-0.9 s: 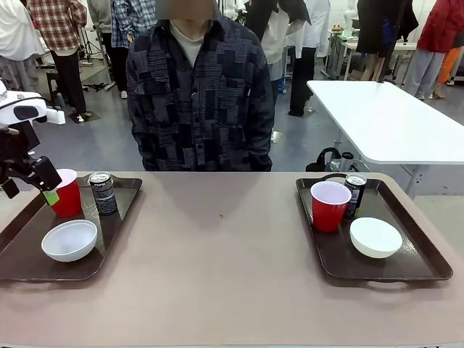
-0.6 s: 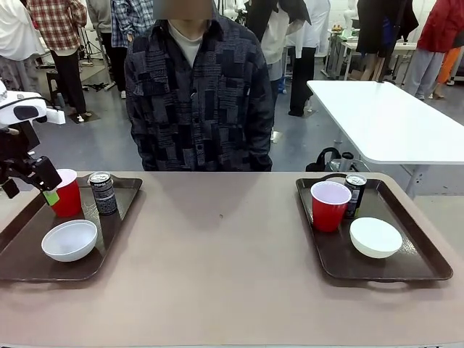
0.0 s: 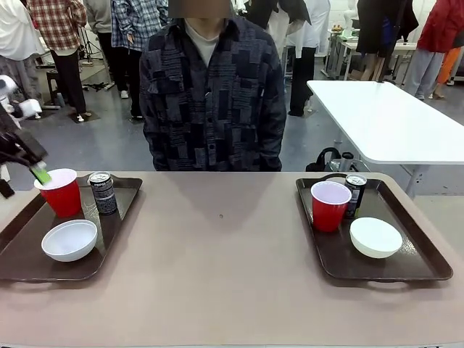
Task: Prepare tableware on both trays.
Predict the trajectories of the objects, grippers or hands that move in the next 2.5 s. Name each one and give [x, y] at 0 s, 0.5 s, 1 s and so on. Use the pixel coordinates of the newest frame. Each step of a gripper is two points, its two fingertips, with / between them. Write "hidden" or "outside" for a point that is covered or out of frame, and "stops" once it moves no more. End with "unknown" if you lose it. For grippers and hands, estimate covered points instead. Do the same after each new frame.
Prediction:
robot's left gripper: [48, 186]/[14, 198] outside outside outside outside outside

